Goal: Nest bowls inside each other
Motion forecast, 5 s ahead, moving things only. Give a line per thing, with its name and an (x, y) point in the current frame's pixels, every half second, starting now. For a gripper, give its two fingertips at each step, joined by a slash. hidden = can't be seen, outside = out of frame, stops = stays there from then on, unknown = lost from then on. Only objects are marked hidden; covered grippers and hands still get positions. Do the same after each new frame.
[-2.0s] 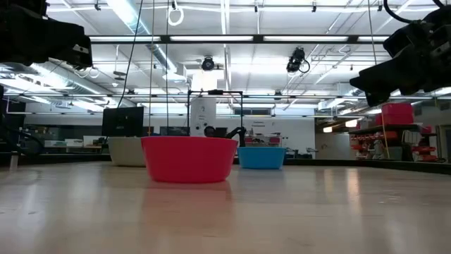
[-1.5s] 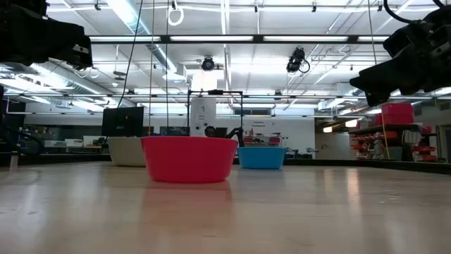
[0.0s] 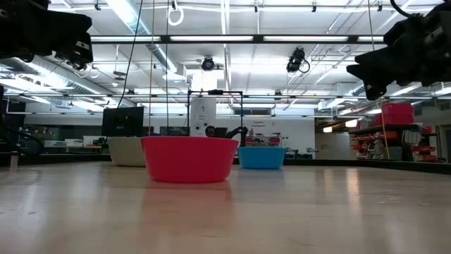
blue bowl: (261, 157) (261, 157) (261, 157) (261, 157) (256, 153) (223, 137) (178, 132) hidden hidden hidden hidden
large beige bowl: (139, 152) (139, 152) (139, 152) (139, 152) (139, 152) (139, 152) (139, 152) hidden hidden (204, 153) (204, 153)
robot's left gripper: (89, 23)/(86, 21) (116, 54)/(115, 53) (116, 65)/(116, 64) (117, 70)/(117, 70) (117, 78)/(117, 77) (115, 80)/(116, 80) (112, 79)/(113, 79) (113, 77)/(113, 77) (113, 77)/(114, 76) (114, 77)/(114, 77) (113, 80)/(113, 80)
robot's right gripper: (354, 60)/(346, 69) (338, 93)/(337, 98) (296, 113)/(297, 116) (261, 149)/(261, 148) (253, 153)/(253, 152) (212, 108)/(212, 108) (157, 99)/(157, 99) (163, 141)/(163, 141) (198, 162)/(198, 162) (183, 159)/(189, 157) (183, 121)/(189, 121)

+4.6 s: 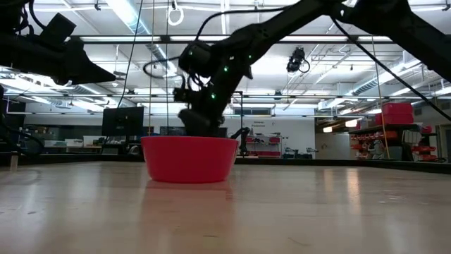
red bowl: (189, 159) (189, 159) (189, 159) (196, 159) (192, 130) (198, 114) (208, 131) (209, 139) (209, 143) (209, 143) hidden
robot's right gripper: (183, 151)/(190, 148) (191, 124)/(197, 124) (208, 130)/(214, 130) (214, 162)/(217, 162) (201, 124)/(201, 124) (203, 103)/(203, 103) (217, 127)/(217, 127) (216, 140)/(216, 140) (209, 137)/(215, 137) (205, 134)/(208, 133) (206, 142)/(207, 141)

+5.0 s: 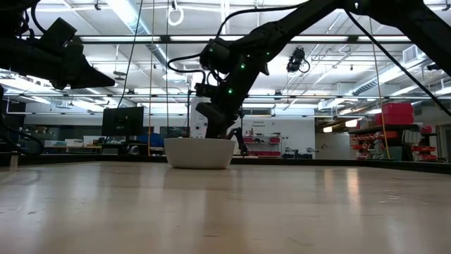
purple bowl: hidden hidden hidden hidden hidden hidden hidden (269, 112) (222, 106) (203, 109) (204, 128)
robot's right gripper: (206, 142)/(207, 141) (206, 135)/(214, 133) (283, 120)/(284, 119) (441, 113)/(422, 110) outside outside outside (235, 86)/(235, 86) (211, 108)/(211, 108) (215, 116)/(215, 116) (211, 132)/(211, 132)

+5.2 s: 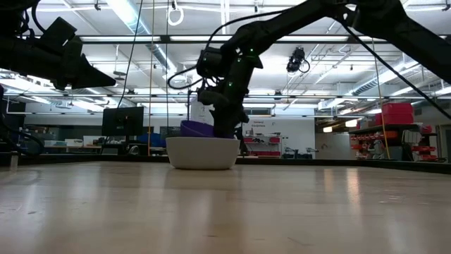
purple bowl: (205, 138) (206, 142) (206, 146) (206, 150) hidden hidden hidden hidden hidden hidden hidden
robot's left gripper: (113, 82)/(114, 82) (113, 83)/(114, 82) (113, 83)/(114, 83) (113, 84)/(114, 83) (115, 83)/(116, 82) (115, 91)/(117, 89) (115, 90)/(117, 89) (115, 90)/(117, 89) (99, 104)/(92, 98) (44, 115)/(17, 97) outside
robot's right gripper: (215, 144)/(215, 144) (220, 145)/(224, 146) (218, 139)/(225, 141) (210, 122)/(218, 123) (147, 37)/(155, 44) outside/(248, 9) (347, 28)/(338, 42) (377, 50)/(366, 61) (389, 60)/(373, 69) (398, 55)/(379, 68) (408, 51)/(385, 66)

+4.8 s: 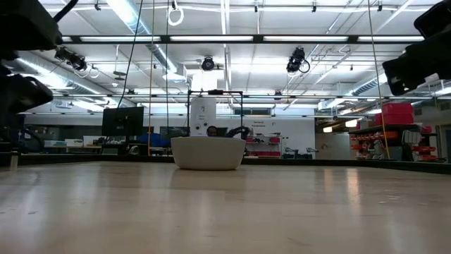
yellow bowl: hidden hidden hidden hidden (91, 93) (187, 78) (211, 103) (208, 131) (203, 143) (202, 146) (202, 147)
robot's left gripper: outside outside outside outside (112, 87)/(112, 87) (201, 72)/(201, 72) (206, 103)/(206, 103) (210, 125)/(210, 125) (202, 133)/(202, 133) (212, 123)/(213, 123) (203, 70)/(199, 61)
robot's right gripper: (406, 52)/(384, 66) (412, 50)/(387, 66) (416, 48)/(390, 65) (416, 48)/(390, 65) (416, 49)/(389, 64) (416, 50)/(390, 64) (416, 50)/(389, 64) (422, 47)/(393, 63) stops

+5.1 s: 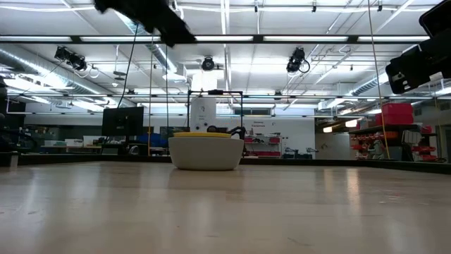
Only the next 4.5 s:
robot's left gripper: (194, 41)/(184, 28) (93, 21)/outside (77, 55)/(32, 34) (112, 59)/(92, 46) stops
robot's right gripper: (421, 47)/(393, 63) (426, 45)/(396, 63) outside/(413, 41) (437, 46)/(401, 58) stops

